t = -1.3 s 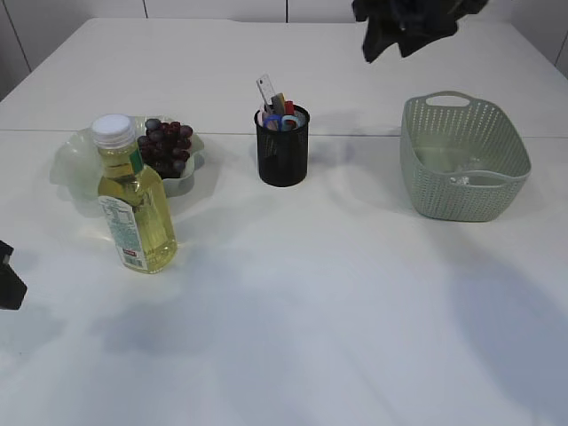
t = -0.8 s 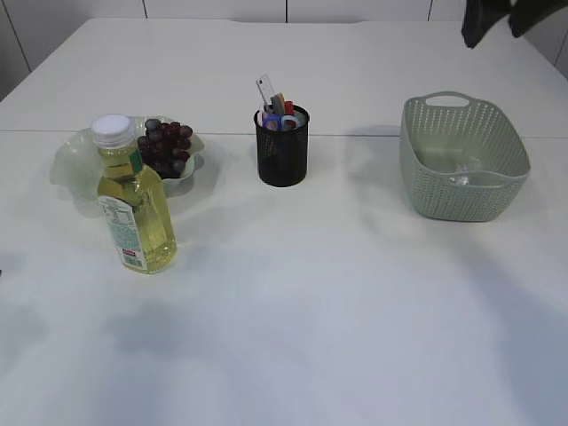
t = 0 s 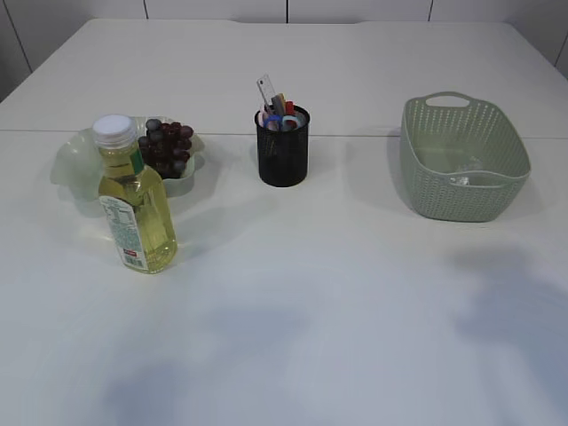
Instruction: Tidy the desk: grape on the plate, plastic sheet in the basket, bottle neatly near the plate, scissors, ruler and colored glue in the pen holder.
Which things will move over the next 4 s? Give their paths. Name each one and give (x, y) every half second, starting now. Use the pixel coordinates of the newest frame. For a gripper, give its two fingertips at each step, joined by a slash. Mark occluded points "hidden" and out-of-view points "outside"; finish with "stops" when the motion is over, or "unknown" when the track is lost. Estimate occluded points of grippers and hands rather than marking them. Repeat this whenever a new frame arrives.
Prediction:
robot's right gripper: outside/(487, 10) outside stops

